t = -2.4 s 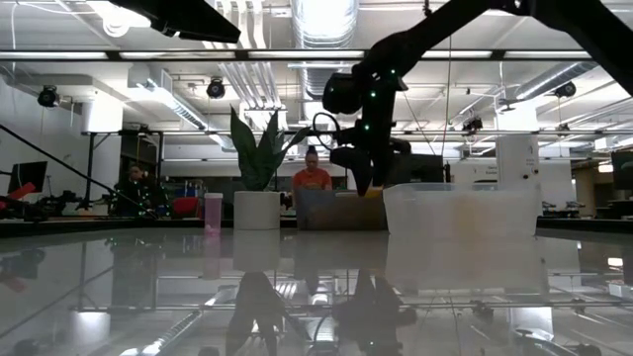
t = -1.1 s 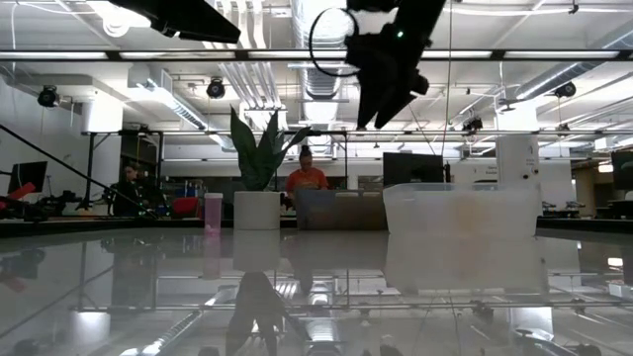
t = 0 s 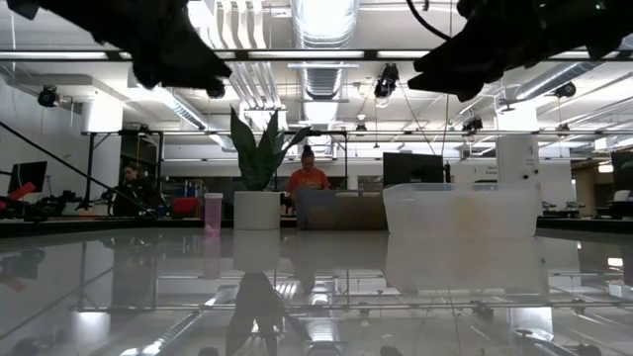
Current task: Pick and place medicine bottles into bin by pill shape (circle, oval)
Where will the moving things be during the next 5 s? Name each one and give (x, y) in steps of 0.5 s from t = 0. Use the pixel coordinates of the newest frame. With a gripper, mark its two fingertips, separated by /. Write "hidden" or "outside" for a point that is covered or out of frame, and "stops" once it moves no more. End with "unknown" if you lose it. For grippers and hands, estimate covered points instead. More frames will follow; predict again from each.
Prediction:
pink medicine bottle: (213, 215) (213, 215) (213, 215) (213, 215) (213, 215) (218, 210) (226, 205) (277, 175) (296, 152) (299, 147) (300, 143)
robot's left gripper: (223, 80)/(229, 68) (196, 147)/(208, 144) (191, 197)/(204, 206) (199, 211)/(215, 221) (204, 211)/(219, 220) (209, 213)/(214, 216) (223, 204)/(228, 207) (275, 177)/(278, 178) (298, 152)/(301, 151) stops
robot's right gripper: (414, 68)/(408, 84) (419, 70)/(413, 86) (418, 74)/(413, 90) (418, 75)/(413, 91) (419, 78)/(414, 93) (420, 80)/(415, 96) (424, 90)/(420, 107) (427, 92)/(422, 110) (420, 81)/(413, 100) (372, 82)/(370, 98) (329, 79)/(332, 93)

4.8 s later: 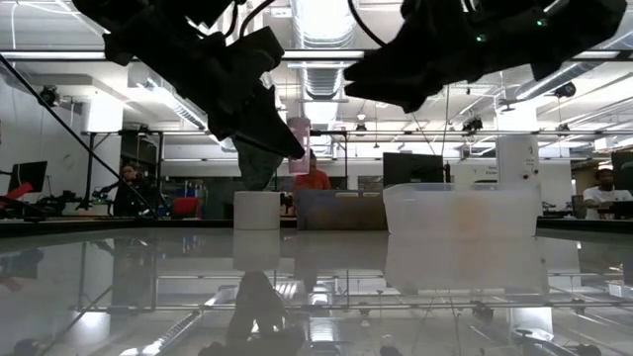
pink medicine bottle: (299, 146) (303, 138) (308, 130) (318, 114) (320, 109) (324, 104) (322, 105) (351, 114) (397, 131) (435, 142) (466, 149)
robot's left gripper: (298, 150)/(300, 149) (297, 150)/(300, 148) (308, 134)/(311, 132) (319, 117)/(322, 114) (320, 114)/(323, 111) (324, 107)/(327, 104) (323, 108)/(327, 104) (318, 116)/(326, 107) (318, 109)/(327, 101) (329, 87)/(339, 75) (328, 88)/(338, 76)
robot's right gripper: (343, 77)/(344, 92) (320, 85)/(324, 99) (315, 89)/(321, 103) (315, 88)/(320, 101) (313, 86)/(318, 98) (313, 86)/(318, 98) (314, 90)/(317, 95) (324, 98)/(326, 103) (395, 118)/(395, 121) (429, 142)/(428, 142) (459, 148)/(455, 147)

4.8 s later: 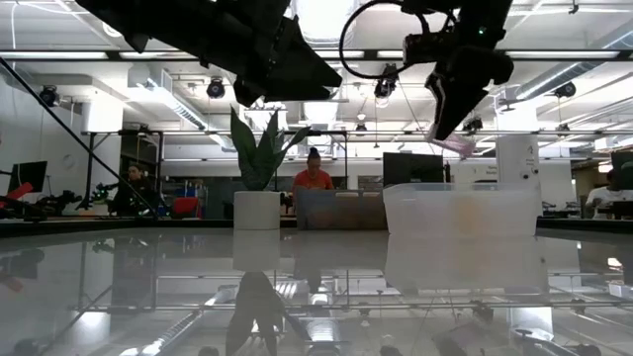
pink medicine bottle: (451, 141) (488, 160) (500, 172) (490, 178) (491, 201) (492, 208) (494, 215) (497, 220) stops
robot's left gripper: (328, 88)/(338, 76) (328, 87)/(338, 75) (328, 88)/(338, 75) (327, 91)/(337, 78) (326, 91)/(337, 78) (326, 91)/(336, 78) (326, 91)/(336, 78) (328, 87)/(338, 73) (329, 86)/(338, 72) (262, 130)/(268, 111) outside
robot's right gripper: (440, 141)/(437, 140) (479, 161)/(475, 159) (492, 176)/(485, 174) (480, 180)/(473, 180) (482, 200)/(475, 199) (488, 213)/(477, 211) (481, 187)/(469, 185) (453, 109)/(446, 118) (421, 75)/(413, 87) (425, 84)/(416, 97) (424, 83)/(416, 96)

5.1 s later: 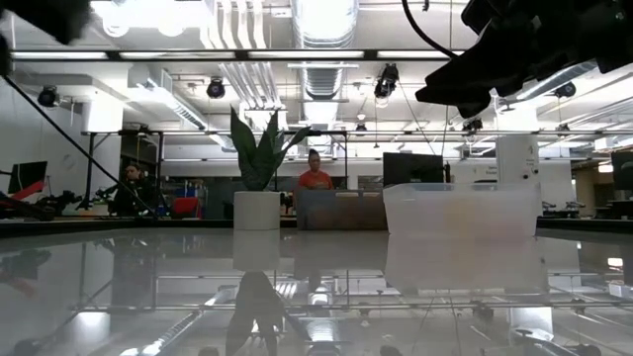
pink medicine bottle: hidden hidden hidden hidden hidden hidden hidden (228, 105) (272, 88) (303, 70) (306, 60)
robot's left gripper: outside outside outside outside outside outside outside (166, 150)/(165, 146) (305, 80)/(307, 74) (314, 72)/(316, 68) (318, 64)/(319, 59)
robot's right gripper: (425, 84)/(416, 97) (420, 90)/(412, 103) (419, 90)/(411, 102) (419, 89)/(411, 101) (419, 89)/(411, 101) (419, 89)/(411, 101) (419, 89)/(411, 101) (421, 94)/(413, 106) (419, 78)/(409, 94) (375, 41)/(368, 56) (336, 50)/(332, 62)

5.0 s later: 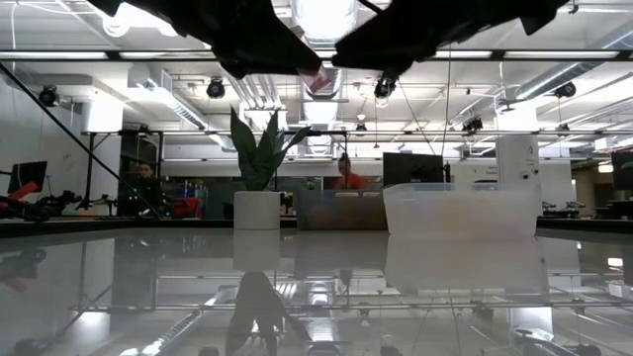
pink medicine bottle: (306, 60) (305, 62) (304, 62) (306, 60) (307, 54) (309, 44) (309, 44) (315, 53) (352, 104) (430, 161) (468, 172)
robot's left gripper: (318, 64)/(319, 59) (317, 64)/(318, 60) (318, 59)/(318, 56) (320, 56)/(320, 52) (319, 56)/(319, 52) (320, 47)/(320, 42) (322, 44)/(322, 39) (320, 48)/(321, 41) (299, 59)/(297, 47) (293, 56)/(290, 46) (292, 57)/(290, 49)
robot's right gripper: (336, 50)/(332, 62) (296, 31)/(296, 44) (295, 43)/(295, 51) (295, 46)/(295, 50) (311, 47)/(310, 57) (328, 72)/(325, 83) (315, 72)/(314, 80) (316, 75)/(315, 81) (367, 136)/(364, 137) (452, 171)/(448, 171) (495, 176)/(488, 177)

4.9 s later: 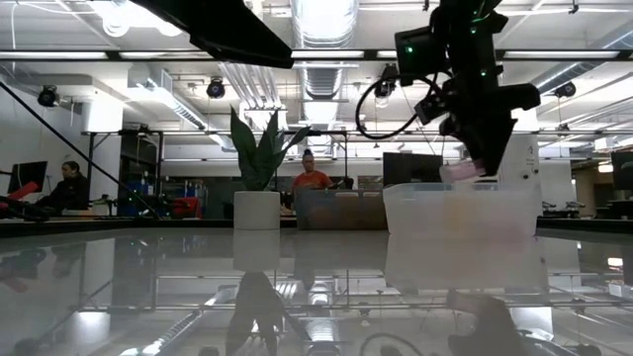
pink medicine bottle: (464, 171) (479, 181) (483, 214) stops
robot's left gripper: (292, 57)/(290, 48) (292, 57)/(291, 49) (292, 57)/(291, 49) (292, 57)/(291, 49) (292, 57)/(291, 49) (292, 57)/(293, 52) (296, 48)/(298, 42) (306, 23)/(311, 12) outside outside outside
robot's right gripper: (489, 177)/(483, 177) (511, 177)/(503, 178) (510, 181)/(499, 181) (509, 178)/(499, 178) (525, 131)/(524, 136) outside outside outside outside outside outside

